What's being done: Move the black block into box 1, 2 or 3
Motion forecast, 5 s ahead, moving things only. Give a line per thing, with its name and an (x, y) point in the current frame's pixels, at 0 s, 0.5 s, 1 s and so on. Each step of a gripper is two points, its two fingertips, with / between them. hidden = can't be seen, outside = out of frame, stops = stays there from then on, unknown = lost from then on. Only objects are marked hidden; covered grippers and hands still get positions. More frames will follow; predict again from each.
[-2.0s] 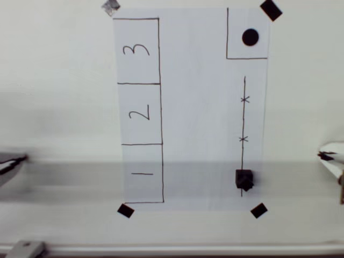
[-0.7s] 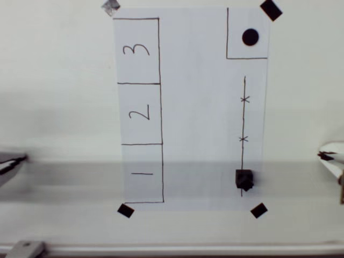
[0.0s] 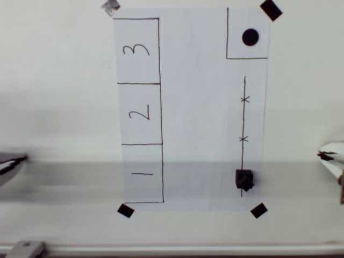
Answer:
gripper: (321, 157)/(321, 157) (321, 157)/(321, 157) (321, 157)/(321, 157) (321, 157)/(321, 157) (321, 157)/(321, 157) (321, 158)/(321, 158) (321, 157)/(321, 157) (327, 161)/(327, 161) (312, 181)/(312, 175) (282, 191)/(283, 181) (263, 195)/(262, 169)

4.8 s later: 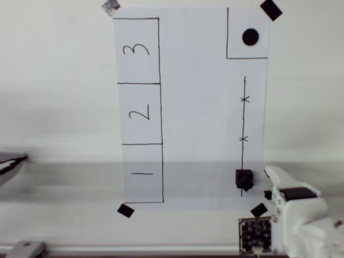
black block: (245, 180) (245, 180) (245, 180) (245, 180) (245, 180) (245, 180) (244, 184) (237, 186) (210, 192) (180, 195) (158, 187)
gripper: (267, 193)/(268, 175) (257, 198)/(256, 169) (247, 200)/(245, 170) (247, 198)/(245, 168) (250, 194)/(248, 165) (246, 195)/(244, 166) (247, 193)/(247, 184) (245, 193)/(245, 184) (212, 206)/(213, 196) (180, 202)/(181, 191) (159, 197)/(161, 186)

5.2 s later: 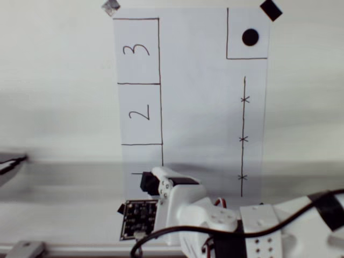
black block: (150, 183) (144, 177) (145, 174) (145, 171) stops
gripper: (153, 192)/(155, 182) (147, 188)/(149, 177) (147, 185)/(149, 174) (145, 186)/(150, 161) (148, 188)/(153, 161) (154, 213)/(160, 182) (200, 202)/(201, 187) (263, 187)/(263, 187) (293, 181)/(293, 181) (304, 174)/(304, 174) (302, 172)/(302, 172)

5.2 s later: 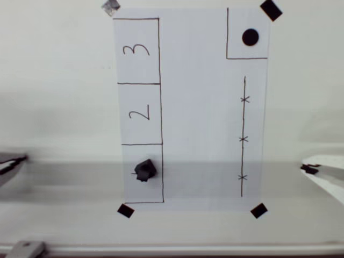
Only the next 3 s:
gripper: (302, 169)/(302, 169) (295, 164)/(295, 164) (319, 157)/(319, 157) stops

